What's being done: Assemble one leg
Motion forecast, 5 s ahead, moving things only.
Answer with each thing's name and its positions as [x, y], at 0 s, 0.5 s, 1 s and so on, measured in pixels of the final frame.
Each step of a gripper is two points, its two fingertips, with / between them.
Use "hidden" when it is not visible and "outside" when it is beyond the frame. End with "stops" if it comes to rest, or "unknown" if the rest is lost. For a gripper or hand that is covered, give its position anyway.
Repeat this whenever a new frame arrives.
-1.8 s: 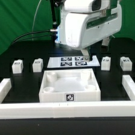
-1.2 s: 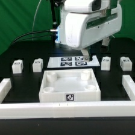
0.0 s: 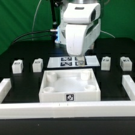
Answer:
white square tabletop: [70, 85] [70, 85] [70, 85] [70, 85] [70, 85] [70, 85] [69, 84] [69, 84] [75, 85] [84, 87] [93, 88]
gripper: [83, 65]/[89, 56] [82, 64]/[85, 56] [77, 63]/[76, 57] [74, 66]/[72, 58] [70, 74]/[69, 65] [71, 77]/[70, 69] [71, 73]/[71, 72] [71, 73]/[71, 72] [74, 74]/[74, 73] [85, 76]/[85, 75] [95, 78]/[94, 76]

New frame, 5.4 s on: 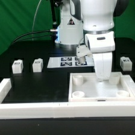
gripper: [100, 79]/[100, 78] [100, 81]/[99, 76] [101, 83]/[98, 74] [97, 73]/[96, 65] [90, 64]/[91, 57] [85, 64]/[93, 57] [89, 60]/[106, 56] [104, 57]/[123, 55] [115, 55]/[133, 53] [110, 55]/[128, 53] [115, 54]/[133, 52]

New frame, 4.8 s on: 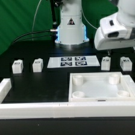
white table leg with tags: [126, 64] [126, 64] [126, 64] [126, 64] [126, 64] [126, 64] [125, 63] [119, 48] [120, 46] [120, 48] [120, 48]
gripper: [112, 54]/[130, 52] [117, 56]/outside [117, 60]/[134, 58] [117, 64]/[134, 61] [117, 66]/[134, 63] [122, 65]/[130, 64] [122, 64]/[130, 63] [115, 49]/[124, 48] [116, 47]/[124, 46] [115, 48]/[123, 47] [115, 46]/[125, 44]

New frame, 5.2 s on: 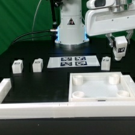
white table leg with tags: [120, 48] [121, 54] [122, 60] [123, 67] [118, 63] [118, 65] [121, 71] [124, 76] [124, 77] [123, 78] [123, 79]
gripper: [115, 46]/[124, 45] [118, 52]/[128, 50] [119, 64]/[129, 61] [118, 64]/[128, 62] [111, 58]/[122, 56] [107, 60]/[118, 59] [117, 67]/[128, 65] [117, 71]/[128, 69] [117, 75]/[128, 73] [116, 77]/[127, 75] [116, 77]/[130, 75]

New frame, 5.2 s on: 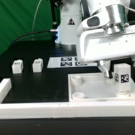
gripper: [112, 78]/[133, 74] [111, 78]/[134, 74] [111, 74]/[134, 70] [113, 73]/outside [112, 73]/[134, 66] [114, 72]/[133, 66] [117, 71]/[128, 68] [117, 70]/[129, 68] [119, 70]/[130, 70] [121, 69]/[131, 71] [116, 69]/outside

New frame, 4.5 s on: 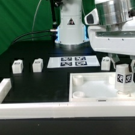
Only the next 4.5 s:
gripper: [121, 69]/[131, 71] [116, 69]/outside [114, 74]/outside [115, 76]/outside [118, 75]/[134, 70] [120, 74]/[131, 71] [117, 73]/[130, 72] [120, 72]/[131, 73] [122, 71]/[131, 74] [115, 72]/outside

